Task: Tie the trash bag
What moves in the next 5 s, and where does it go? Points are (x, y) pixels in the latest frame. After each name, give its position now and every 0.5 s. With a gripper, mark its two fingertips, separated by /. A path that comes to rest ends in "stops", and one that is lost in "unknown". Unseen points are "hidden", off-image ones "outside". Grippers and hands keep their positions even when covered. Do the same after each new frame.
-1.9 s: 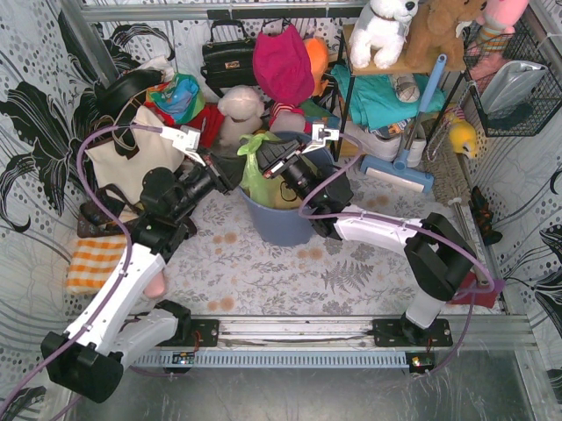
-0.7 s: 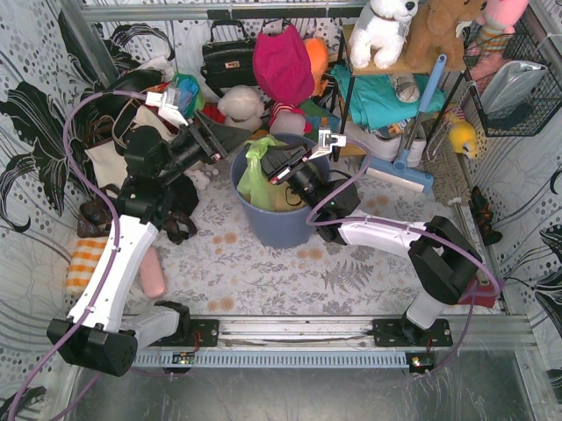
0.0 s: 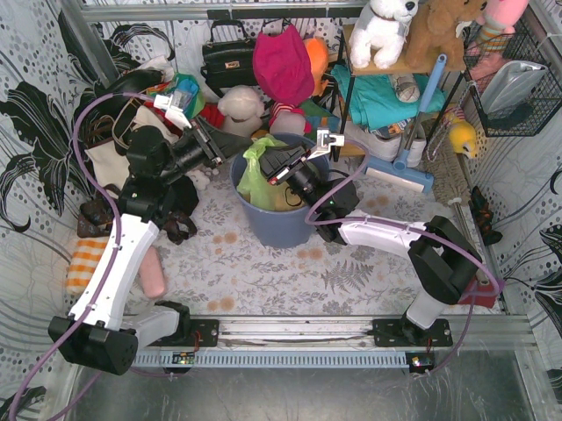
robot's left gripper: (250, 141)/(252, 140) (247, 135)/(247, 135) (242, 127)/(242, 127) (244, 126)/(244, 126) (246, 126)/(246, 126) (246, 116)/(246, 116) (247, 111)/(247, 111) (246, 122)/(249, 123) (257, 133)/(268, 142) (258, 149)/(276, 154) (270, 150)/(279, 152)
robot's right gripper: (247, 144)/(247, 144) (248, 145)/(248, 145) (261, 152)/(263, 150) (253, 154)/(267, 134) (247, 142)/(255, 130) (255, 134)/(255, 134) (269, 173)/(269, 173) (270, 168)/(279, 158) (296, 138)/(311, 128) (307, 133)/(326, 131) (301, 138)/(314, 139)

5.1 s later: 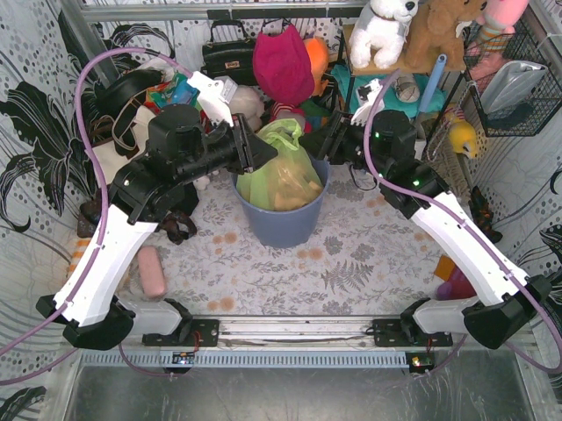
robot's left gripper: (271, 150)/(277, 151) (274, 150)/(274, 150) (274, 150)/(274, 150) (274, 150)/(274, 150) (273, 148)/(273, 148) (272, 142)/(272, 142) (274, 142)/(274, 142) (275, 143)/(275, 143) (276, 147)/(276, 147) (278, 149)/(279, 149) (222, 119)/(242, 121)
robot's right gripper: (300, 138)/(311, 139) (298, 132)/(309, 134) (300, 125)/(310, 127) (293, 130)/(297, 131) (297, 129)/(297, 129) (289, 160)/(289, 160) (268, 157)/(268, 157) (259, 136)/(259, 136) (243, 132)/(243, 132) (240, 127)/(240, 127) (238, 130)/(238, 130)

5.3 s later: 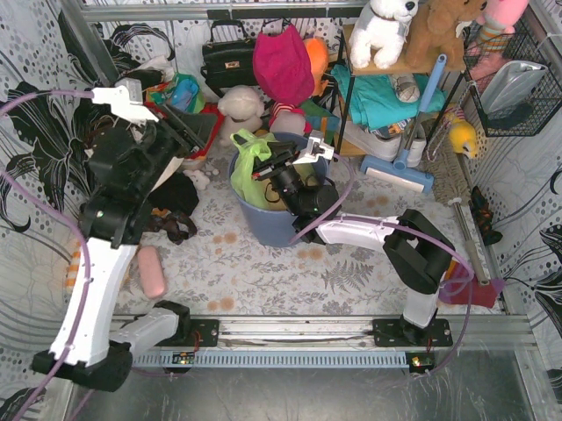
blue trash bin: (278, 189) (278, 189) (278, 189) (278, 189) (277, 189) (271, 191) (265, 194) stops
robot's left gripper: (199, 118)/(215, 114) (224, 126)/(226, 124) (228, 132)/(230, 131) (236, 136)/(237, 135) (235, 134)/(235, 134) (232, 129)/(232, 129) (232, 129)/(232, 129) (233, 126)/(233, 126) stops
robot's right gripper: (238, 132)/(238, 132) (237, 133)/(237, 133) (237, 133)/(237, 133) (237, 132)/(237, 132) (240, 132)/(241, 131) (251, 145)/(255, 141) (270, 156)/(277, 151) (278, 99)/(293, 90) (245, 131)/(253, 118) (243, 143)/(244, 129) (240, 133)/(240, 133)

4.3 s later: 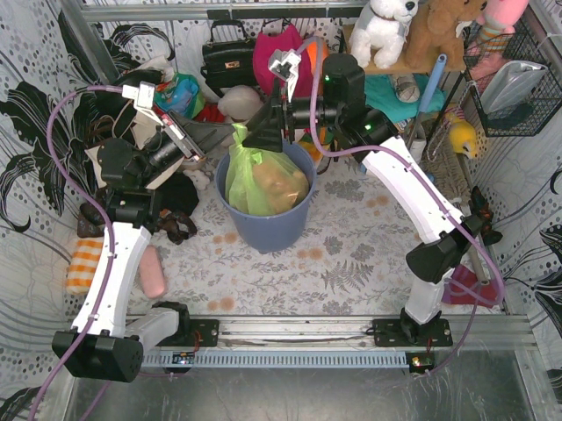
robot's right gripper: (243, 140)/(246, 127) (241, 135)/(241, 132) (239, 134)/(239, 134) (239, 134)/(239, 134) (240, 133)/(240, 133) (241, 133)/(241, 133) (261, 124)/(271, 113) (240, 149)/(257, 149) (251, 151)/(255, 151) (256, 159)/(261, 160) (261, 164)/(261, 164)

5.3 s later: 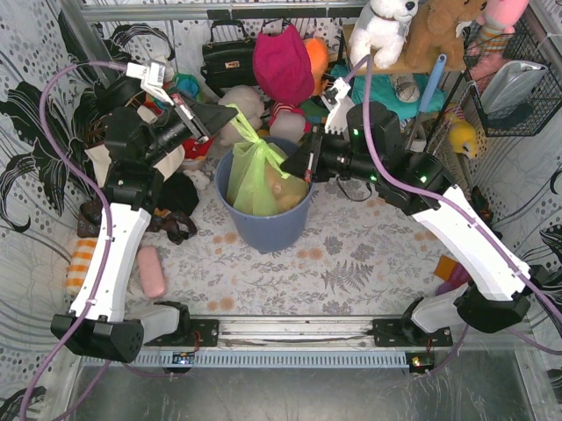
robot's left gripper: (234, 107)/(234, 107) (222, 141)/(222, 141) (215, 144)/(215, 144) (235, 78)/(235, 78) (216, 140)/(216, 140) (201, 145)/(201, 145) (211, 138)/(211, 138) (212, 138)/(212, 138) (201, 115)/(201, 115) (207, 154)/(207, 154) (207, 152)/(207, 152)
robot's right gripper: (282, 166)/(282, 166) (316, 229)/(316, 229) (321, 229)/(321, 229) (281, 146)/(281, 146) (328, 193)/(328, 193) (336, 196)/(338, 197) (297, 196)/(312, 198) (303, 197)/(303, 197) (321, 174)/(321, 174) (305, 193)/(319, 194) (282, 185)/(294, 186)

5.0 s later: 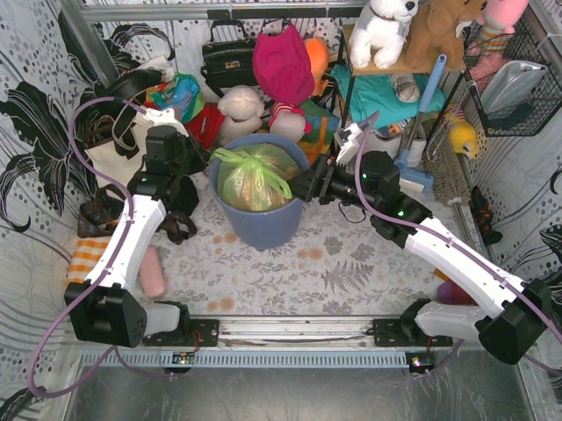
robot's left gripper: (207, 151)/(207, 151) (209, 151)/(209, 151) (208, 148)/(208, 148) (208, 145)/(208, 145) (206, 131)/(206, 131) (211, 119)/(211, 119) (214, 129)/(214, 129) (215, 129)/(215, 129) (215, 129)/(215, 129) (215, 129)/(215, 129) (220, 96)/(220, 96)
robot's right gripper: (281, 185)/(293, 185) (262, 179)/(270, 180) (249, 183)/(251, 184) (241, 192)/(242, 192) (241, 187)/(241, 187) (261, 195)/(261, 195) (275, 178)/(284, 171) (270, 194)/(276, 191) (254, 202)/(259, 201) (246, 205)/(247, 205) (253, 201)/(253, 201)

